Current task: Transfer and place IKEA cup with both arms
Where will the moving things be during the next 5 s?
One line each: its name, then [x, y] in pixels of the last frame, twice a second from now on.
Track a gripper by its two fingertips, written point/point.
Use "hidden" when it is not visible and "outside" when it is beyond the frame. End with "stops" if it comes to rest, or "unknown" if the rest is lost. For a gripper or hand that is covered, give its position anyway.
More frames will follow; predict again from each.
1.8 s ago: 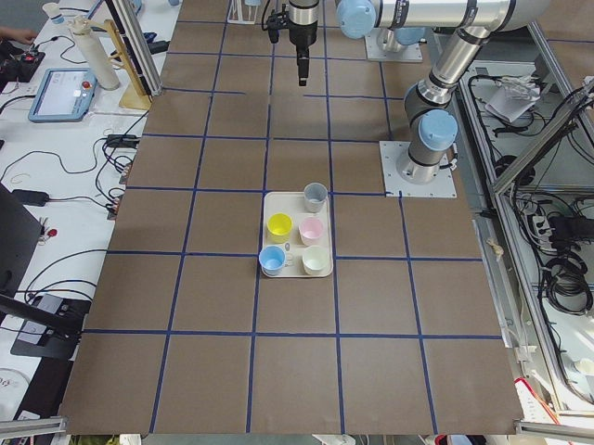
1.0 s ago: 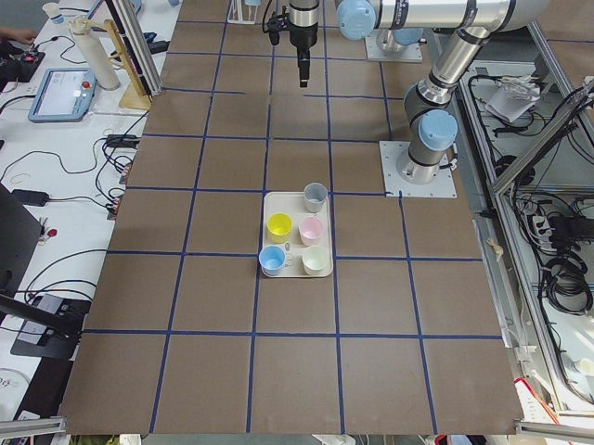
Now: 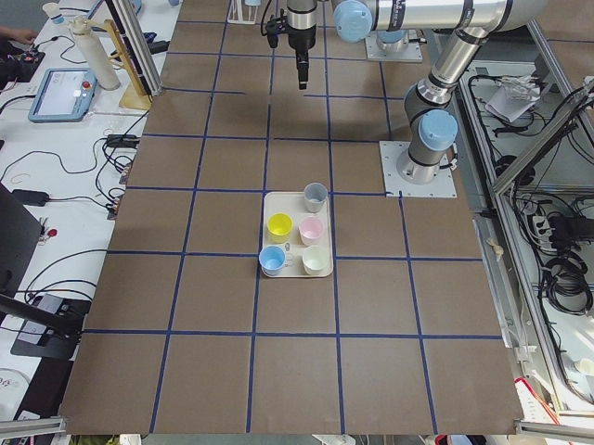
robot's left gripper: [303, 90]/[301, 71] [303, 90]/[301, 72] [304, 87]/[303, 69] [305, 89]/[303, 70] [298, 75]/[297, 52] [292, 53]/[289, 25] [289, 33]/[285, 2] [288, 18]/outside [288, 13]/outside stops

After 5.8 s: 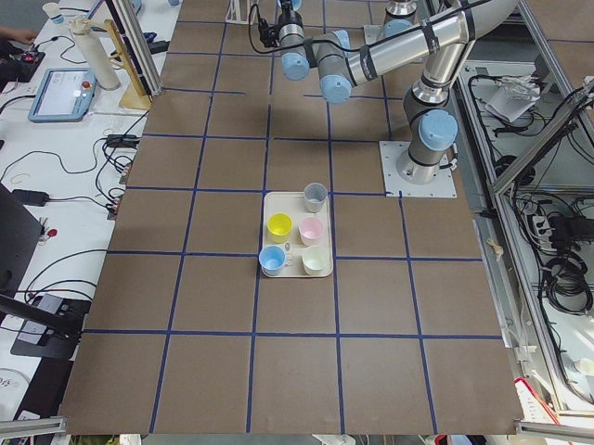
light blue cup: [292, 3] [293, 3] [294, 4] hidden hidden hidden hidden hidden hidden [265, 86] [267, 115]
robot's left gripper: [289, 9]/outside [292, 7]/outside [295, 4]/outside outside outside outside outside outside [275, 25]/[275, 24] [262, 61]/[262, 60] [265, 113]/[265, 112]
robot's right gripper: outside outside/[297, 0] outside/[297, 2] outside/[297, 2] outside/[296, 2] outside/[297, 1] outside/[297, 2] outside/[294, 2] outside/[298, 6] [300, 2]/[293, 8] outside

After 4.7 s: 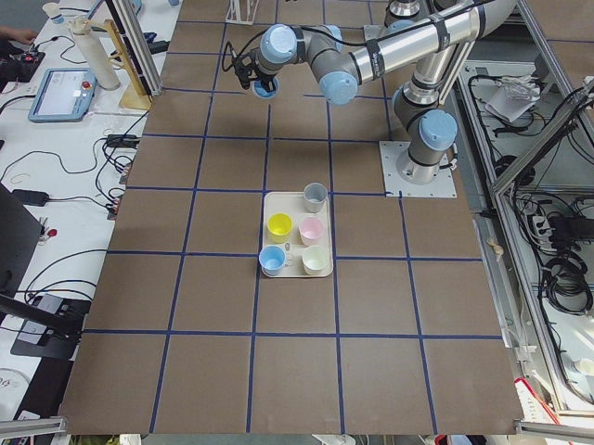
light blue cup: [265, 86] [269, 134] [271, 170] [272, 184] [272, 196] [275, 196] stops
robot's left gripper: [259, 78]/[258, 77] [272, 135]/[271, 134] [273, 169]/[273, 168] [273, 185]/[273, 184] [276, 191]/[276, 191] [279, 194]/[279, 191] [278, 195]/[279, 175] [270, 159]/[272, 137] [277, 102]/[277, 82] [297, 81]/[299, 64] [300, 79]/[302, 61]
robot's right gripper: [297, 1]/[290, 2] outside outside outside outside outside stops

